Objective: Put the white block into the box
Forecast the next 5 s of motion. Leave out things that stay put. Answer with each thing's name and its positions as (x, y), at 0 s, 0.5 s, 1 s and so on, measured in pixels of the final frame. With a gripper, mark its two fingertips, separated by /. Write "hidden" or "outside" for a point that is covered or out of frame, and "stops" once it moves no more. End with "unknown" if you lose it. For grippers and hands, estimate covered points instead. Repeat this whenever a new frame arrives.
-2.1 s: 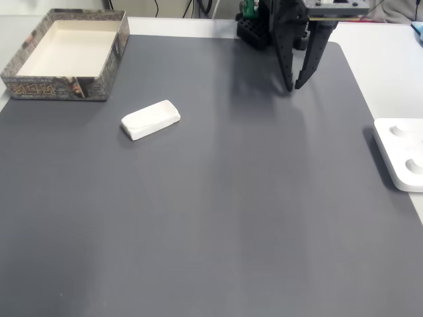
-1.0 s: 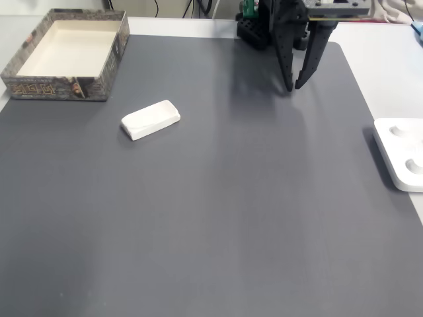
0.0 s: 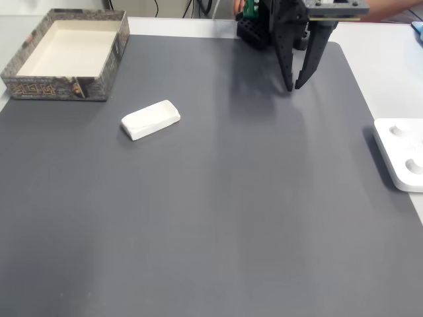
black robot gripper: (290, 90)/(297, 88) (286, 81)/(293, 78) (282, 71)/(290, 69) (231, 71)/(239, 69) (180, 90)/(186, 90) (152, 100)/(156, 101) (145, 104)/(148, 106) (143, 102)/(150, 109) (141, 100)/(161, 119) (140, 102)/(163, 123) (140, 105)/(163, 126)

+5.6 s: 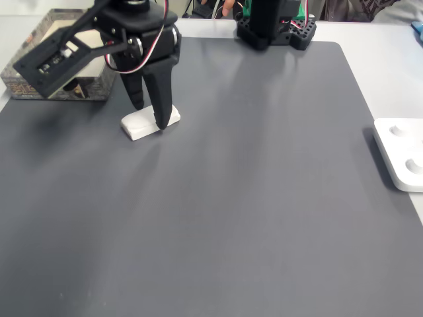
white block: (151, 120) (151, 120) (151, 120) (150, 120) (152, 114) (133, 74) (98, 29) (87, 27) (77, 30) (67, 34) (67, 52)
black robot gripper: (139, 109)/(163, 129) (143, 110)/(164, 128) (145, 111)/(166, 130) (147, 112)/(165, 130) (148, 105)/(166, 122) (130, 63)/(148, 82) (96, 18)/(112, 36) (83, 17)/(100, 34) (69, 23)/(91, 34) (54, 30)/(83, 35) (54, 51)/(83, 53)

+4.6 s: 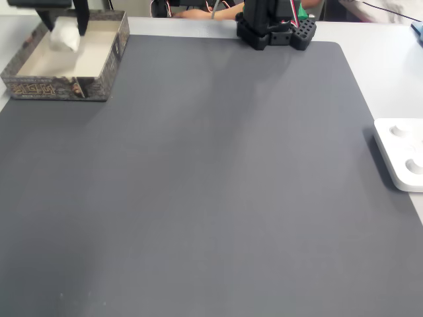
white block: (65, 34) (67, 54) (71, 58) stops
black robot gripper: (52, 31)/(82, 35) (54, 52)/(83, 54) (59, 55)/(89, 57) (57, 57)/(103, 57) (48, 22)/(99, 30) outside (231, 25)/(256, 24) (256, 46)/(275, 44) (287, 72)/(299, 69) (304, 87)/(311, 84) (296, 87)/(304, 85)

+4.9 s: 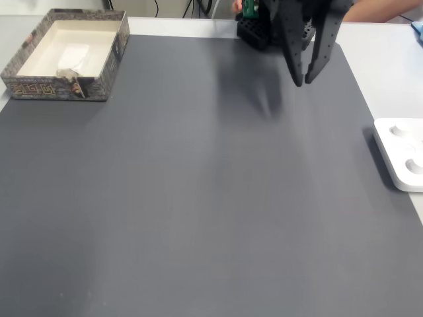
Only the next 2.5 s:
black robot gripper: (299, 86)/(307, 83) (288, 91)/(296, 89) (284, 91)/(292, 89) (287, 91)/(294, 89) (297, 92)/(304, 90) (300, 92)/(307, 89)

